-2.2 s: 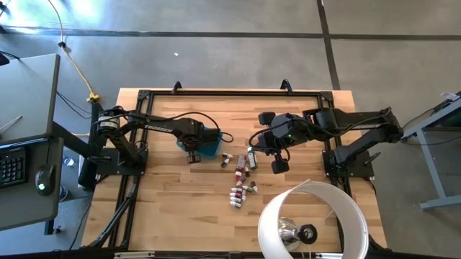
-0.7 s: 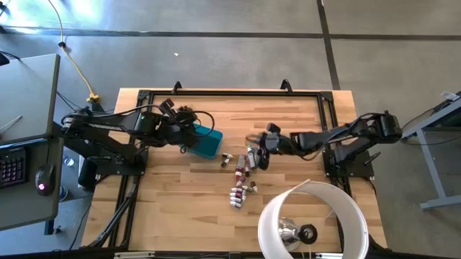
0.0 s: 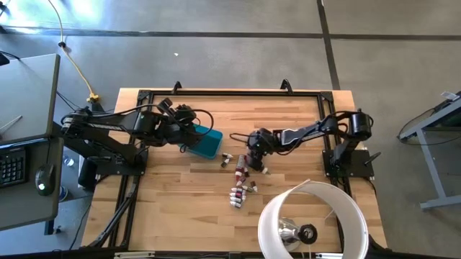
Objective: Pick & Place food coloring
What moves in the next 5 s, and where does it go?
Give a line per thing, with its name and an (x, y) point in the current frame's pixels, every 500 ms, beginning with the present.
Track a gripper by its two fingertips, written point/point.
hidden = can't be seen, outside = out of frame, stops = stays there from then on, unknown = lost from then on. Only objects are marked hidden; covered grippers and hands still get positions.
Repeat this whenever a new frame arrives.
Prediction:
robot's right gripper: (248, 154)/(250, 149) (256, 160)/(257, 154) (265, 171)/(265, 165) (264, 173)/(265, 167) (260, 172)/(260, 166) (258, 171)/(259, 165) (257, 168)/(258, 160) (263, 168)/(263, 159) (263, 168)/(263, 159) (260, 168)/(260, 162) (262, 170)/(261, 163)

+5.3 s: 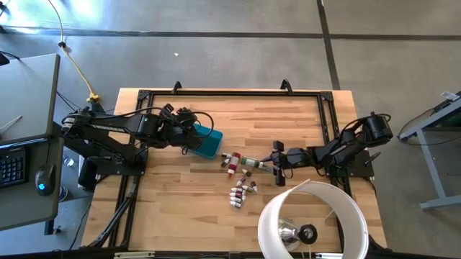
large green food coloring bottle: (252, 163) (252, 162) (252, 161) (253, 163) (254, 164) (255, 163) (252, 163) (239, 158) (221, 144) (207, 133) hidden
robot's left gripper: (194, 119)/(194, 119) (195, 119)/(195, 119) (195, 119)/(195, 119) (195, 119)/(195, 119) (195, 120)/(195, 120) (195, 121)/(195, 121) (195, 121)/(195, 121) (195, 120)/(195, 120) (186, 111)/(186, 111) (173, 104)/(173, 104) (170, 107)/(170, 107)
robot's right gripper: (260, 169)/(260, 162) (261, 169)/(261, 159) (260, 167)/(261, 158) (255, 169)/(255, 161) (259, 170)/(259, 162) (262, 170)/(261, 162) (261, 168)/(260, 162) (248, 163)/(248, 158) (231, 141)/(231, 135) (214, 134)/(211, 130) (211, 132)/(206, 130)

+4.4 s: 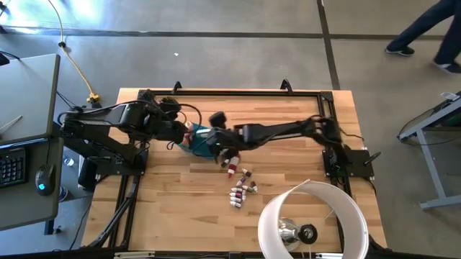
large green food coloring bottle: (207, 133) hidden hidden hidden hidden (196, 132) stops
robot's left gripper: (175, 103)/(175, 103) (170, 107)/(170, 107) (170, 107)/(170, 107) (170, 107)/(170, 107) (171, 109)/(171, 109) (171, 112)/(171, 112) stops
robot's right gripper: (217, 134)/(215, 129) (211, 132)/(207, 129) (210, 131)/(205, 128) (201, 128)/(195, 125) (207, 128)/(204, 123) (235, 164)/(231, 158) (237, 180)/(233, 175) (235, 177)/(231, 173) (235, 173)/(230, 169) (235, 169)/(231, 165) (237, 168)/(231, 163)

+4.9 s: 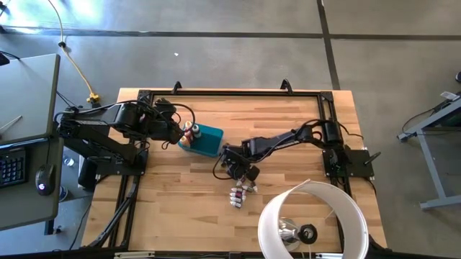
large red food coloring bottle: hidden hidden hidden hidden hidden (206, 144) (203, 135) (199, 138) (193, 145) stops
robot's right gripper: (237, 168)/(231, 164) (240, 166)/(234, 161) (243, 163)/(237, 159) (239, 164)/(234, 161) (227, 159)/(223, 153) (204, 142)/(204, 135) (199, 134)/(200, 128) (199, 137)/(201, 131) (198, 138)/(199, 133) (205, 139)/(206, 135) (205, 138)/(205, 138)

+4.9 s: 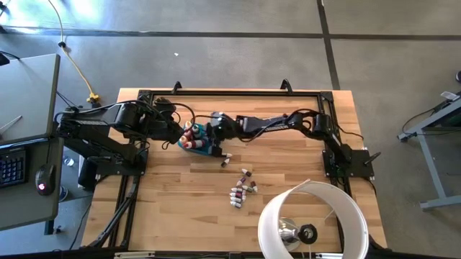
robot's right gripper: (203, 138)/(203, 138) (204, 142)/(204, 142) (199, 144)/(199, 144) (200, 144)/(200, 144) (200, 145)/(200, 145) (197, 145)/(197, 145) (190, 160)/(190, 160) (185, 154)/(185, 154) (184, 143)/(184, 143) (185, 140)/(185, 140) (208, 149)/(208, 149)

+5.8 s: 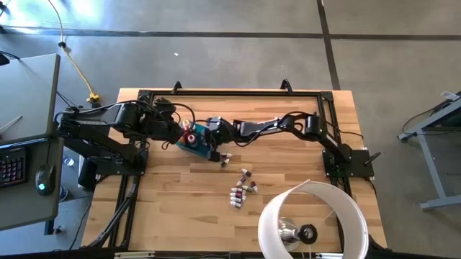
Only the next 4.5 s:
robot's left gripper: (171, 111)/(171, 111) (171, 111)/(171, 111) (171, 111)/(171, 111) (171, 113)/(171, 113) (190, 153)/(190, 153) (212, 176)/(212, 176) (235, 182)/(235, 189) (235, 182)/(235, 191) (228, 160)/(232, 167) (232, 162)/(236, 169)
robot's right gripper: (199, 144)/(199, 144) (194, 139)/(194, 139) (194, 139)/(194, 139) (195, 133)/(195, 133) (235, 130)/(235, 130) (264, 153)/(264, 153) (272, 155)/(272, 155) stops

